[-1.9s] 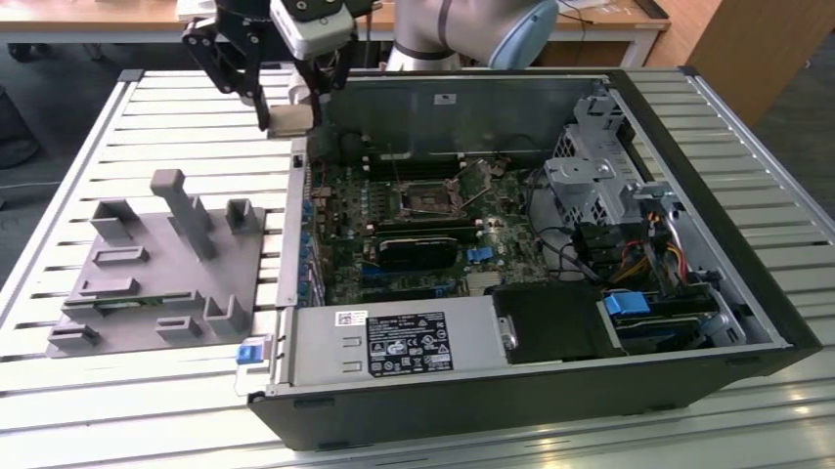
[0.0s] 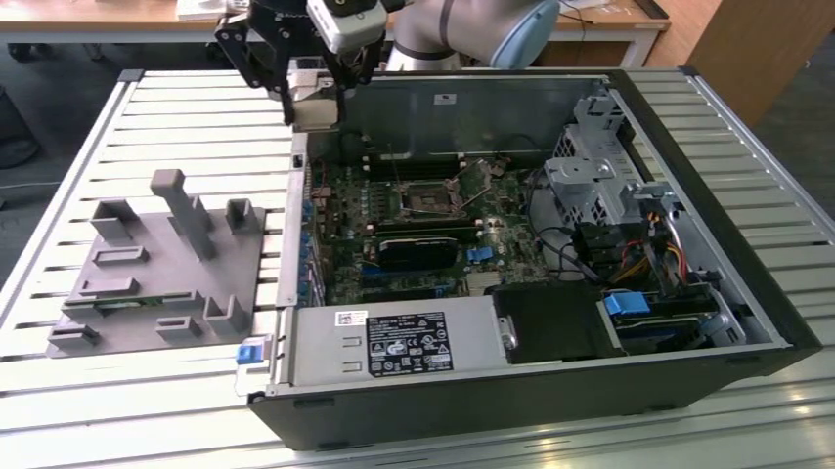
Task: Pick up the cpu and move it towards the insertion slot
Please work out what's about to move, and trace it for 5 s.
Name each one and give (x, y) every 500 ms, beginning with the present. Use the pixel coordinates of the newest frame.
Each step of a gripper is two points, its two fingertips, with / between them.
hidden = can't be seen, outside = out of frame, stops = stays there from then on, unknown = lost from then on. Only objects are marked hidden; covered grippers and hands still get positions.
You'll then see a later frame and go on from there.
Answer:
silver square CPU: (314, 113) (320, 113) (327, 112) (332, 111) (336, 110) (341, 109) (347, 108) (355, 105) (366, 102) (378, 99) (390, 97)
gripper: (338, 114)/(294, 116) (345, 112)/(301, 114) (351, 111)/(307, 113) (355, 111)/(311, 112) (359, 110)/(315, 112) (364, 109)/(320, 111) (369, 107)/(326, 109) (377, 104)/(334, 106) (388, 101)/(346, 103) (400, 99)/(359, 100) (413, 96)/(372, 97)

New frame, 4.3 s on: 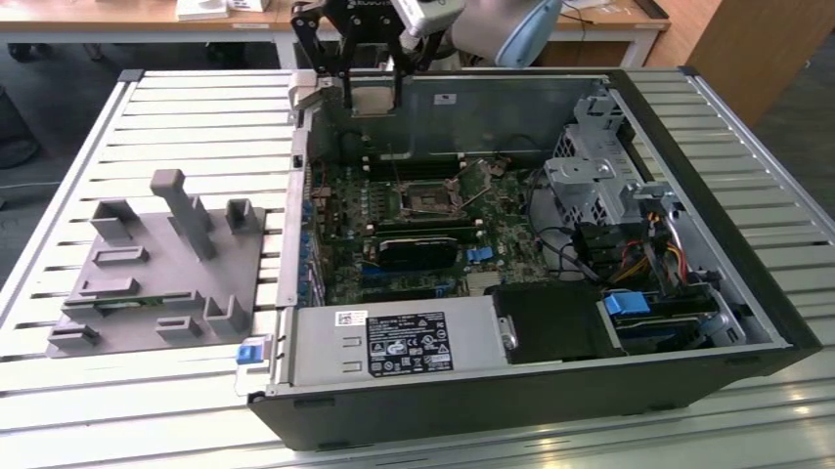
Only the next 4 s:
silver square CPU: (373, 100) (385, 98) (397, 95) (409, 92) (420, 89) (429, 89) (436, 89) stops
gripper: (395, 100)/(354, 101) (408, 97)/(367, 98) (420, 94)/(379, 95) (431, 92)/(390, 93) (440, 89)/(400, 90) (448, 88)/(408, 89) (455, 88)/(416, 89) stops

